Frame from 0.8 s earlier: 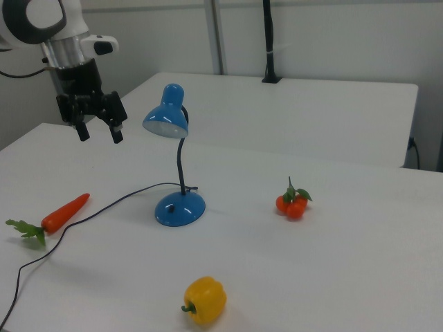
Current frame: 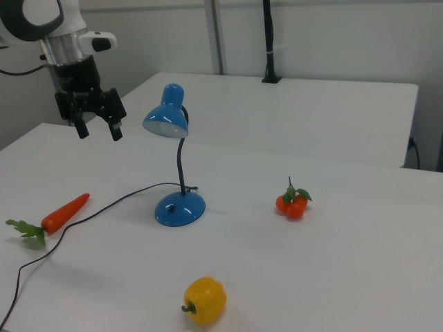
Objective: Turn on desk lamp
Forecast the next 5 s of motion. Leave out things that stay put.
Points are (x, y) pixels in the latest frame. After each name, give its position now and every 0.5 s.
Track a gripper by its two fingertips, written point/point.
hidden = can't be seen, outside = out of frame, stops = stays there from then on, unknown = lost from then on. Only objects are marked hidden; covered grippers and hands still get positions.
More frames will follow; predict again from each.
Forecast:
gripper: (128, 140)/(99, 139) (129, 140)/(99, 139) (129, 141)/(100, 139) (119, 145)/(113, 145) (116, 145)/(116, 145) (123, 153)/(123, 153) (141, 188)/(140, 188) (150, 208)/(150, 208) (158, 205)/(157, 205) (164, 209)/(164, 209) (169, 218)/(169, 218)

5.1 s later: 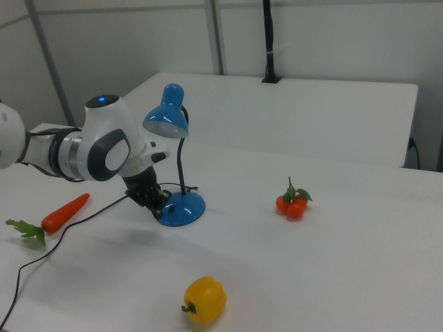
gripper: (170, 218)/(170, 218) (176, 212)/(176, 212) (180, 206)/(180, 206) (182, 206)/(181, 206) (183, 205)/(182, 205) (183, 205)/(183, 205) (184, 204)/(184, 204) (184, 205)/(184, 204) (168, 212)/(168, 212) (134, 188)/(134, 188) (121, 150)/(120, 150)

